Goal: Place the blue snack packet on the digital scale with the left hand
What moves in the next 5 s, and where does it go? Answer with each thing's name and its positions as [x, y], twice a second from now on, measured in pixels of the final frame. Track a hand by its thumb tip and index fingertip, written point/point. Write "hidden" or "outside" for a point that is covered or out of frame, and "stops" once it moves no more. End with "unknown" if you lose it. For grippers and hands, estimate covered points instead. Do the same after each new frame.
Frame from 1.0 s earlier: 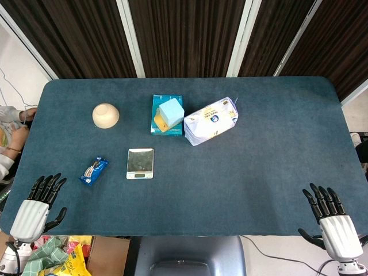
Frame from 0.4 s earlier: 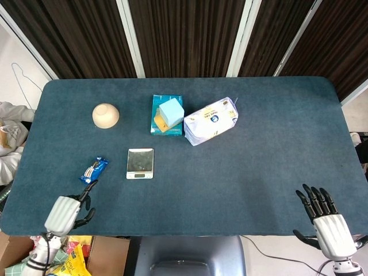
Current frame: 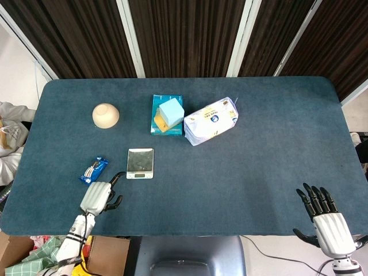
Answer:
blue snack packet: [94, 171] [94, 171] [94, 171] [94, 171] [94, 171] [94, 171] [94, 171] [96, 168] [100, 160] [135, 154] [139, 156]
left robot hand: [121, 196]/[125, 172] [126, 194]/[130, 175] [125, 194]/[130, 177] [126, 193]/[130, 176] [126, 192]/[131, 175] [118, 188]/[121, 168] [101, 181]/[99, 154] [96, 177]/[93, 154] [99, 167]/[97, 154] [132, 161]/[132, 147] [134, 163]/[135, 142]

